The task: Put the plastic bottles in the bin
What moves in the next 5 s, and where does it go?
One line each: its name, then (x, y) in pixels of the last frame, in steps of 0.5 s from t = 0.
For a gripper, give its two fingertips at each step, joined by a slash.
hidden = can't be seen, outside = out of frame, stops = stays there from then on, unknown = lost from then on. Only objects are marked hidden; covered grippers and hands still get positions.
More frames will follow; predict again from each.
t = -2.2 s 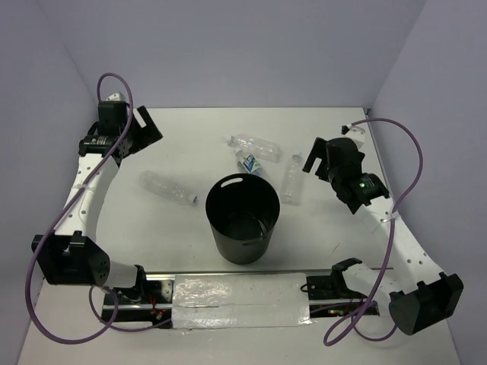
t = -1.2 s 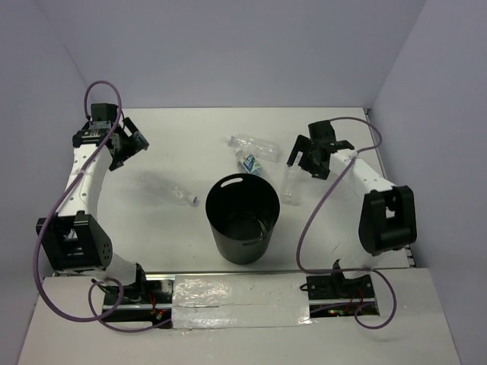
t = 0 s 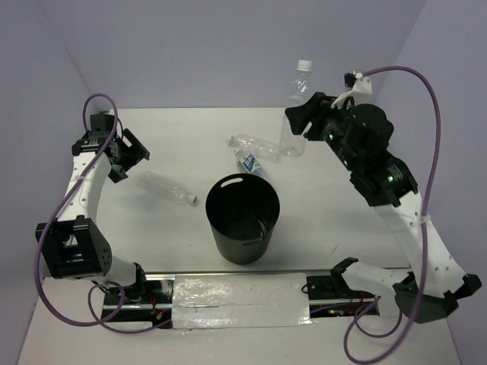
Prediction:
clear bottle with white cap: (297, 111) (256, 165) (248, 195) (245, 227) stops
large clear bottle: (167, 188) (167, 188) (167, 188) (167, 184) (164, 140) (207, 132) (238, 183) (236, 202) stops
robot's left gripper: (127, 175)/(146, 158) (141, 188)/(159, 171) (150, 192)/(168, 176) (157, 193)/(170, 181) (151, 126)/(166, 119) (215, 117)/(231, 124) (227, 162)/(248, 173) (213, 133)/(240, 146) (156, 105)/(188, 99) (157, 109)/(188, 101) (158, 109)/(189, 101)
robot's right gripper: (286, 109)/(304, 111) (245, 169)/(260, 161) (232, 181)/(256, 169) (238, 164)/(264, 154) (247, 156)/(276, 150) (286, 141)/(309, 152) (287, 153)/(310, 165) (273, 153)/(296, 161) (255, 162)/(277, 165) (249, 170)/(270, 171) (250, 169)/(266, 170)

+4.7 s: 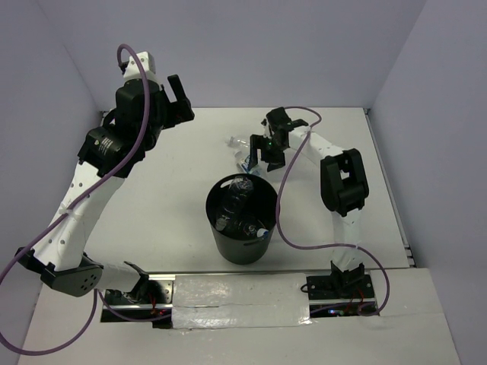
bottle with blue-green label: (252, 167) (257, 170) (259, 168) (258, 162) (256, 151) (247, 175) (235, 212) stops
robot's left gripper: (158, 109)/(189, 101) (159, 109)/(190, 102) (161, 109)/(192, 102) (157, 108)/(188, 100) (152, 104)/(182, 94) (153, 107)/(183, 98) (151, 109)/(181, 99) (152, 109)/(181, 99) (152, 110)/(182, 101) (148, 109)/(178, 100) (147, 109)/(177, 100)
robot's right gripper: (250, 169)/(268, 171) (250, 172)/(269, 172) (255, 180)/(271, 179) (252, 163)/(268, 160) (259, 137)/(277, 132) (235, 184)/(250, 174) (227, 199)/(246, 183) (261, 153)/(288, 149) (274, 150)/(286, 170) (264, 149)/(268, 171) (258, 134)/(261, 156)

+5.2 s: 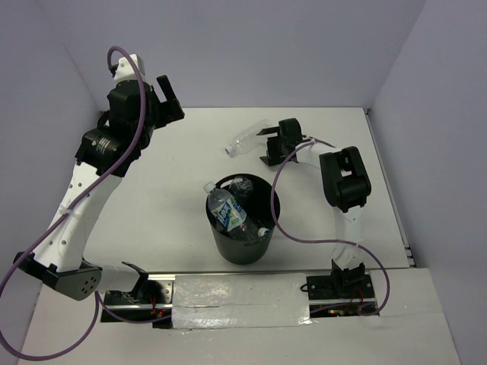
clear bottle with blue cap: (249, 138) (253, 138) (253, 140) (250, 141) (250, 143) (250, 143) (249, 142) (249, 141) (249, 143) (272, 136) (303, 115)
robot's left gripper: (147, 110)/(177, 101) (144, 111)/(174, 102) (143, 109)/(174, 101) (166, 113)/(195, 109) (178, 116)/(206, 111) (183, 124)/(210, 119) (182, 124)/(209, 120) (179, 124)/(207, 119) (176, 127)/(203, 123) (174, 125)/(202, 121) (170, 125)/(198, 121)
robot's right gripper: (258, 136)/(261, 157) (263, 143)/(266, 156) (273, 132)/(279, 153) (257, 101)/(274, 113) (262, 122)/(282, 129) (272, 132)/(284, 152) (263, 133)/(266, 156) (254, 131)/(256, 153) (256, 138)/(257, 153) (280, 117)/(286, 132) (315, 88)/(331, 96)

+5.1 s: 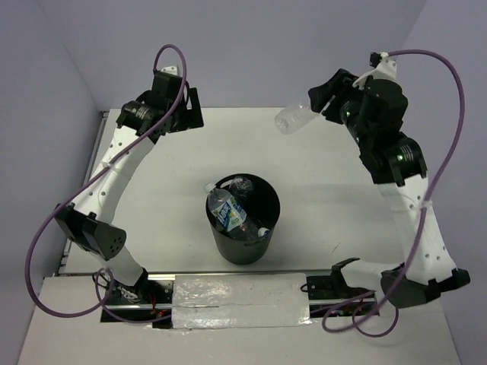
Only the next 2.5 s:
clear bottle with blue cap: (307, 112) (285, 148) (265, 186) (267, 196) stops
robot's right gripper: (311, 90)/(329, 97) (271, 145)/(289, 137) (253, 181)/(269, 170) (254, 193)/(280, 178) (258, 164)/(289, 152) (322, 135)/(352, 145)

